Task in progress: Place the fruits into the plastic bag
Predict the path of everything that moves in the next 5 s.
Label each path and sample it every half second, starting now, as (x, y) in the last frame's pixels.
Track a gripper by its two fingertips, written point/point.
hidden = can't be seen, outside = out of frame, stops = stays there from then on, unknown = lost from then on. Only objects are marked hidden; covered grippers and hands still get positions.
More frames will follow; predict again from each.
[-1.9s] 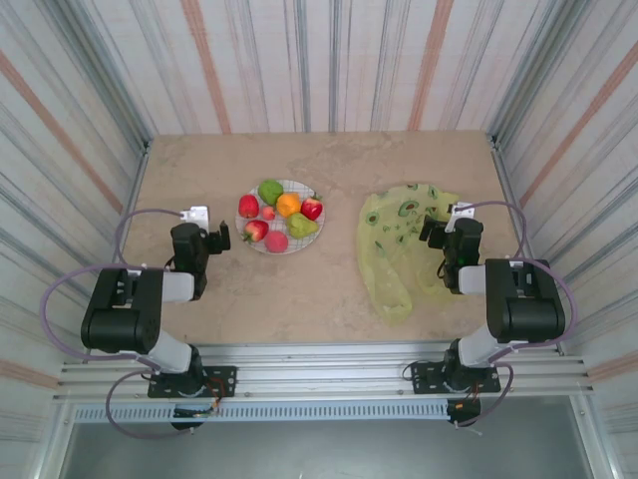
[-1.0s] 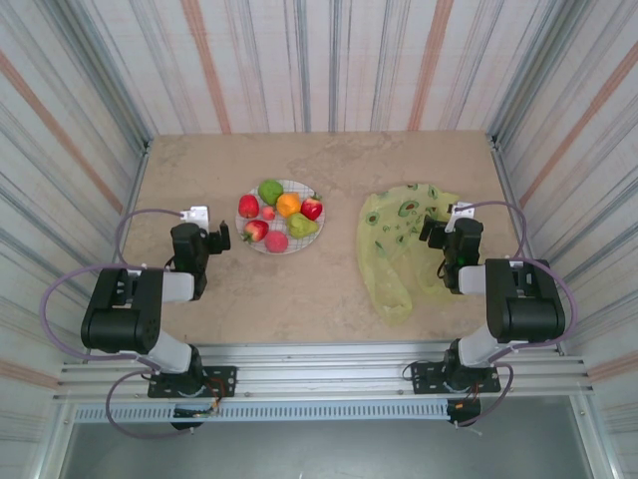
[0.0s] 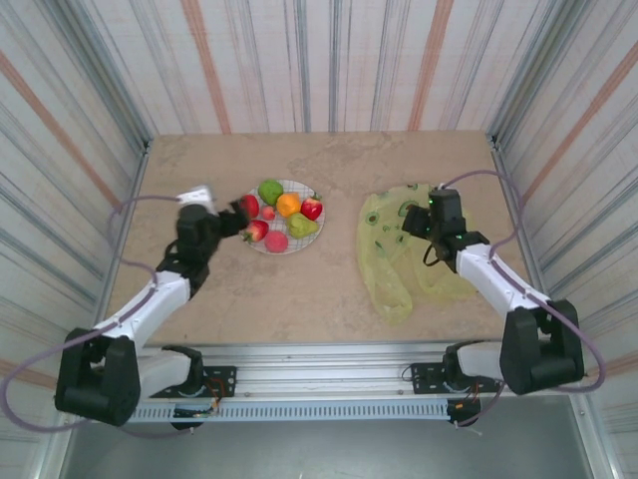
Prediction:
yellow-green plastic bag: (409, 250) (414, 252) (416, 247) (395, 225) (389, 223) (385, 221) (381, 219) (378, 227) (380, 229) (374, 225) (369, 225)
robot's left gripper: (215, 209)/(244, 200) (346, 260)/(374, 267) (367, 276)/(374, 277) (346, 235)/(346, 235) (342, 238)/(342, 238) (341, 237)/(341, 237) (324, 221)/(335, 224) (320, 228)/(347, 244) (315, 246)/(328, 256) (323, 209)/(323, 209) (332, 213)/(332, 213)
robot's right gripper: (410, 214)/(439, 223) (413, 242)/(441, 251) (424, 244)/(447, 255) (397, 235)/(424, 237) (383, 225)/(412, 218) (386, 226)/(394, 223) (409, 219)/(409, 219) (404, 221)/(404, 221) (418, 222)/(418, 222) (395, 227)/(416, 226) (374, 215)/(408, 202)

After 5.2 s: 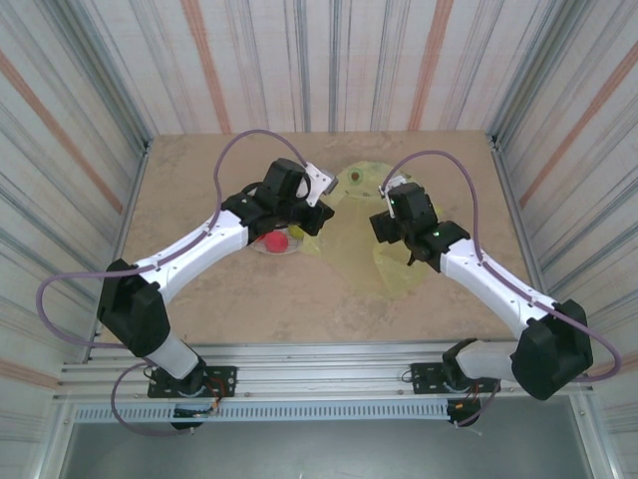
yellow-green plastic bag: (370, 229) (370, 229) (371, 228) (372, 225) (369, 231) (373, 236) (377, 242) (380, 246) stops
robot's left gripper: (332, 214)/(332, 214) (332, 215)/(332, 215) (333, 215)/(333, 215) (321, 203)/(328, 207) (290, 198)/(322, 212) (341, 230)/(363, 251) (385, 256)/(388, 265) (385, 276)/(386, 301) (329, 224)/(344, 250) (255, 230)/(283, 227) (263, 249)/(289, 246)
robot's right gripper: (379, 218)/(414, 204) (380, 214)/(412, 199) (395, 209)/(418, 200) (409, 205)/(409, 205) (401, 219)/(401, 219) (399, 218)/(399, 218) (402, 221)/(402, 221) (409, 226)/(409, 226) stops

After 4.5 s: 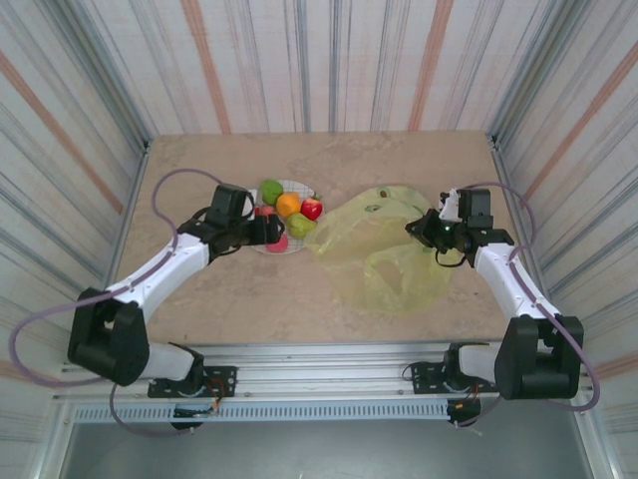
large pink peach: (276, 242) (276, 242) (276, 242) (283, 239) (296, 238) (324, 246) (352, 253) (376, 238) (384, 246) (386, 252) (387, 255)
robot's left gripper: (255, 231)/(283, 228) (263, 249)/(289, 245) (266, 242)/(292, 239) (274, 241)/(292, 240) (301, 228)/(318, 235) (353, 252)/(365, 264) (351, 250)/(363, 261) (371, 234)/(387, 242) (373, 233)/(395, 243) (363, 218)/(383, 229) (363, 213)/(377, 225)

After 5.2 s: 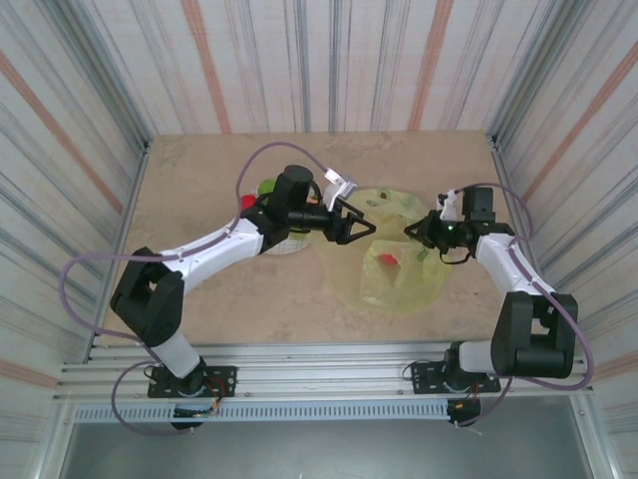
red-yellow fruit with green leaves: hidden hidden hidden (256, 229) (257, 229) (277, 237) (311, 249) (344, 264) (358, 250) (369, 233) (377, 233)
robot's left gripper: (363, 217)/(374, 229) (320, 218)/(337, 229) (237, 220)/(267, 218) (243, 224)/(273, 225) (248, 229)/(274, 230) (253, 232)/(272, 232) (262, 240)/(281, 242) (338, 261)/(350, 277) (341, 251)/(356, 264) (355, 230)/(372, 239) (369, 227)/(389, 236)

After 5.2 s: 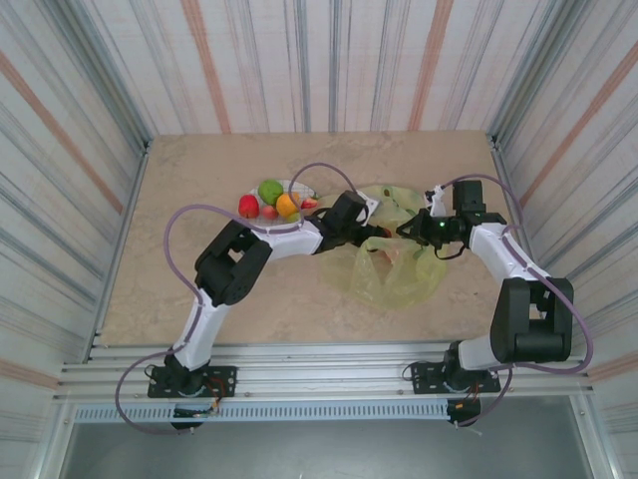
red strawberry: (248, 206) (248, 206) (248, 206) (248, 206) (248, 206) (249, 204) (253, 196) (301, 217) (352, 244) (363, 248) (375, 236)
robot's left gripper: (365, 228)/(385, 237) (362, 220)/(380, 230) (334, 208)/(351, 218) (231, 198)/(257, 195) (234, 206)/(259, 203) (238, 207)/(257, 205) (233, 209)/(250, 206) (317, 213)/(332, 221) (344, 243)/(356, 254) (367, 257)/(378, 267) (374, 242)/(387, 251)

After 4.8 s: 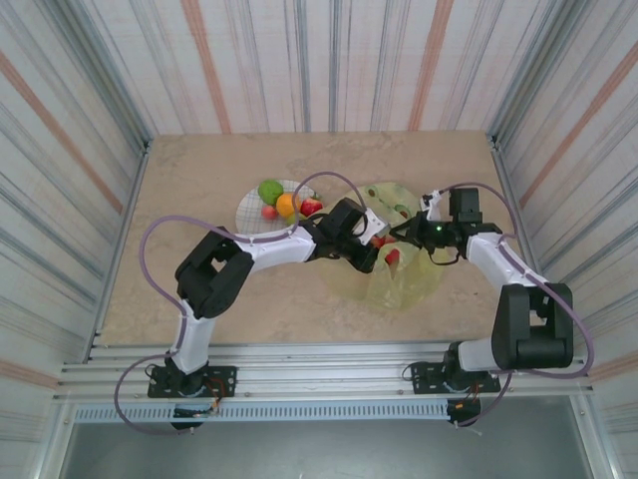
large pink peach: (395, 255) (390, 250) (381, 252) (385, 253) stops
red-yellow fruit with green leaves: (385, 237) (376, 237) (366, 241) stops
red strawberry: (373, 243) (378, 224) (382, 227) stops
robot's left gripper: (375, 255)/(386, 264) (371, 221)/(386, 229) (374, 218)/(394, 227) (370, 219)/(391, 229) (370, 214)/(385, 226) (310, 190)/(330, 199) (246, 206)/(269, 204) (254, 211)/(275, 209) (258, 211)/(276, 210) (260, 212)/(274, 211) (252, 220)/(266, 218)

